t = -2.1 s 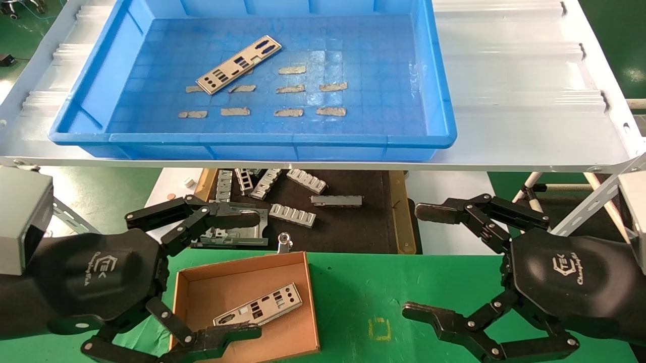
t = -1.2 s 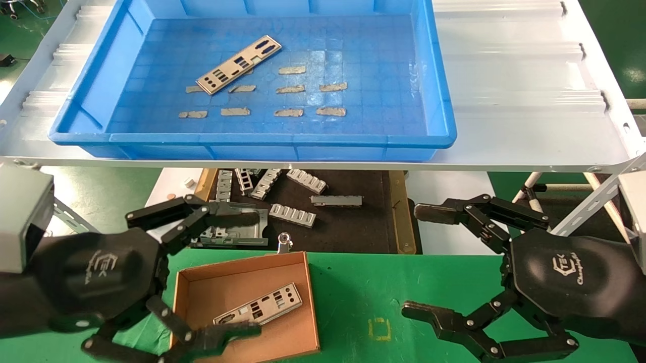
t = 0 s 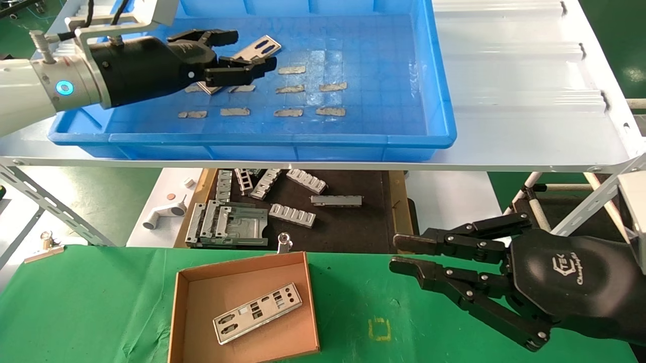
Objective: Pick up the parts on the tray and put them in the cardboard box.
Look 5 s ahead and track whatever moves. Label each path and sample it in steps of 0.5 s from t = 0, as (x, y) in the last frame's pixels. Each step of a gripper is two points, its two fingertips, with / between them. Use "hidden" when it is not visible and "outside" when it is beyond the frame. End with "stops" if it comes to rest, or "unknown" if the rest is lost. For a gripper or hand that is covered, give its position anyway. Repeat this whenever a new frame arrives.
metal I/O shield plate: (238, 65) (238, 65) (238, 65) (243, 67) (244, 67) (234, 47) (225, 98) (224, 168) (234, 236) (247, 279) (253, 301)
left gripper: (238, 36)/(276, 63) (238, 41)/(273, 64) (238, 45)/(271, 65) (245, 48)/(268, 63) (248, 48)/(268, 62) (241, 22)/(258, 41) (237, 74)/(247, 101) (237, 146)/(244, 177) (245, 218)/(256, 246) (256, 260)/(266, 284) (263, 282)/(274, 306)

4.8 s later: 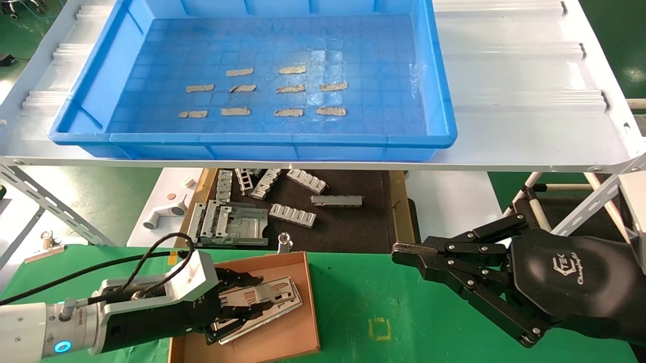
metal I/O shield plate: (252, 298) (255, 306) (258, 311) stops
left gripper: (262, 279)/(273, 304) (265, 286)/(275, 309) (267, 289)/(278, 312) (268, 290)/(280, 314) (268, 288)/(280, 314) (267, 278)/(285, 315) (265, 271)/(289, 322) (268, 255)/(292, 313) (272, 241)/(291, 309) (268, 227)/(278, 316) (265, 221)/(271, 321)
right gripper: (393, 249)/(392, 256) (393, 249)/(392, 256) (393, 249)/(392, 256) (393, 249)/(392, 256) (393, 249)/(392, 256) (393, 248)/(392, 257) (395, 247)/(393, 258) (397, 234)/(389, 273) (408, 217)/(396, 297) (414, 212)/(401, 307) (416, 211)/(403, 311)

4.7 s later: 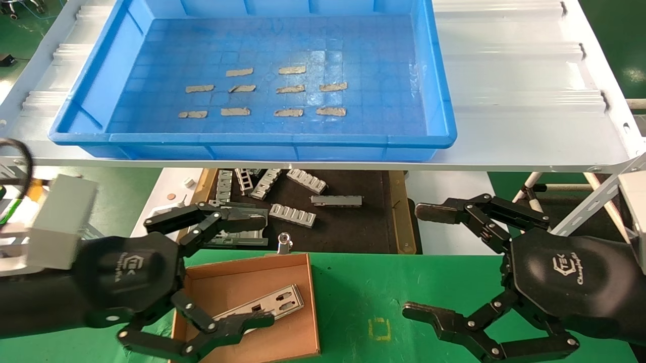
left gripper: (266, 222)/(274, 319) (264, 220)/(269, 323) (261, 219)/(264, 327) stops

